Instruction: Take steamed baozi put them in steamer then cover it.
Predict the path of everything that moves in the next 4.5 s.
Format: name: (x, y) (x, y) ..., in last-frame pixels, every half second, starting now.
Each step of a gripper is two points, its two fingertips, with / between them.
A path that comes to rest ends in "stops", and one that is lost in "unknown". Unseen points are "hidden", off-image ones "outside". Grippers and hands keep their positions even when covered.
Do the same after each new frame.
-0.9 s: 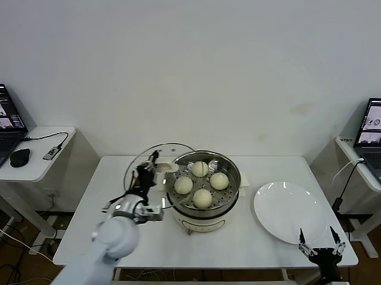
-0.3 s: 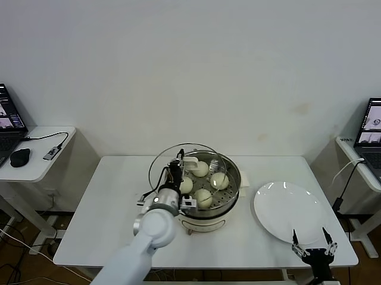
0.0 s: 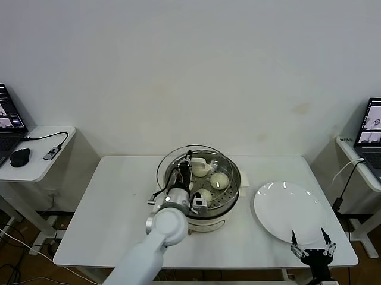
glass lid with white handle: (195, 176) (200, 179) stops
robot's left gripper: (191, 149)/(191, 151) (197, 153)/(197, 154) (198, 153)/(198, 155) (199, 155)/(200, 157) (199, 154)/(200, 158) (196, 149)/(199, 163) (166, 163)/(181, 180) (127, 197)/(154, 205) (106, 230)/(133, 229) (105, 240)/(131, 238)
robot's right gripper: (322, 228)/(294, 229) (319, 228)/(292, 230) (317, 228)/(289, 230) (316, 229)/(289, 231) (314, 229)/(288, 231) (313, 229)/(286, 232) (307, 229)/(281, 233) (294, 231)/(269, 237) (283, 240)/(259, 247) (277, 240)/(253, 249)

